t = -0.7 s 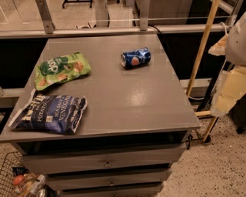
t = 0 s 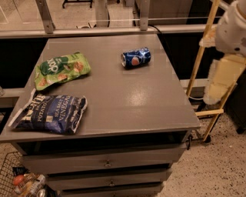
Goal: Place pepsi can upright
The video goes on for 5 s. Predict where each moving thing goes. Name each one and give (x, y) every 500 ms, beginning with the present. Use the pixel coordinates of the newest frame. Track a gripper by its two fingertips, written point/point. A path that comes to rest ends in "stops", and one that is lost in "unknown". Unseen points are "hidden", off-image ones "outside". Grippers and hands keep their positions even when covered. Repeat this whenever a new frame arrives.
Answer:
blue pepsi can: (136, 58) (136, 58) (136, 58) (136, 58) (136, 58) (136, 58) (136, 58) (136, 57) (135, 55) (135, 50) (135, 43)
robot gripper: (209, 102)/(201, 43) (177, 80)/(164, 33) (160, 71)/(144, 30) (151, 67)/(133, 30) (141, 64)/(123, 30) (137, 67)/(122, 36) (136, 70)/(124, 39) (135, 70)/(126, 42) (132, 66)/(127, 43) (130, 60)/(128, 41) (126, 52)/(126, 33)

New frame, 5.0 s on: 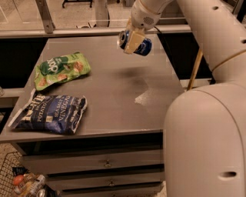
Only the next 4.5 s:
blue pepsi can: (135, 43) (136, 45) (137, 47) (138, 54) (138, 58) (137, 62) (136, 67) (135, 67) (134, 67) (132, 68)
robot gripper: (126, 52)/(126, 33) (126, 51)/(128, 33) (126, 50)/(130, 34) (129, 55)/(133, 39) (129, 59)/(134, 43) (129, 63)/(134, 47) (128, 67)/(133, 52) (127, 68)/(133, 53) (126, 68)/(132, 54) (124, 70)/(131, 53)

